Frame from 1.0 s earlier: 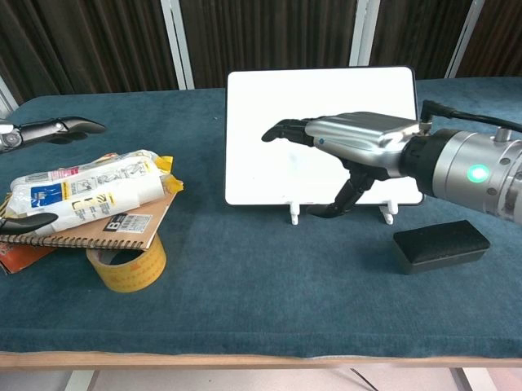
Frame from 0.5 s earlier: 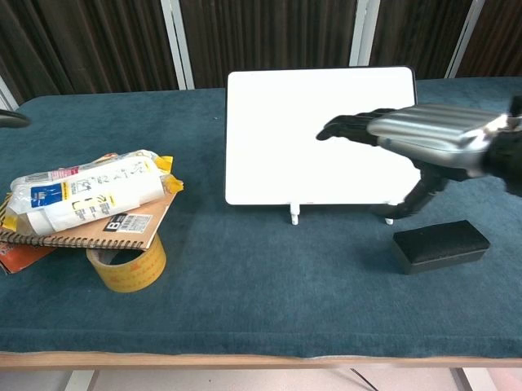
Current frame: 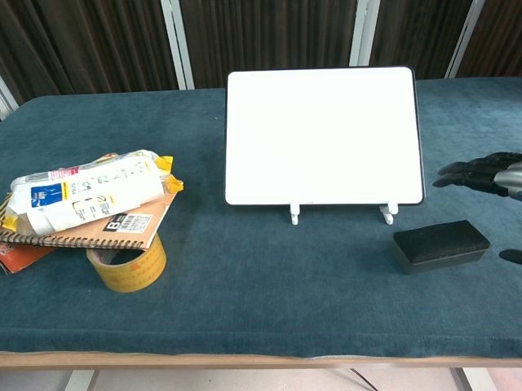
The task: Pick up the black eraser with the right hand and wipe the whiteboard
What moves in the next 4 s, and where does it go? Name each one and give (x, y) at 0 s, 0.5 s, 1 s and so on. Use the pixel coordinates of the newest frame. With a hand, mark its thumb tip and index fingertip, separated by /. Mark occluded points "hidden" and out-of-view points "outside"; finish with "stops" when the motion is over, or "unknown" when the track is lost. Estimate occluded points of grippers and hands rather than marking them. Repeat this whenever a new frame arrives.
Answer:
black eraser: (440, 247) (440, 247) (441, 247) (443, 247) (445, 238) (427, 194) (373, 95) (347, 112) (350, 112)
right robot hand: (499, 254)/(433, 184) (472, 272)/(421, 223) (451, 267)/(417, 231) (447, 263)/(418, 231) (448, 256)/(422, 222) (430, 214)/(407, 177) (376, 112)/(358, 78) (353, 127)/(338, 97) (358, 129)/(331, 69)

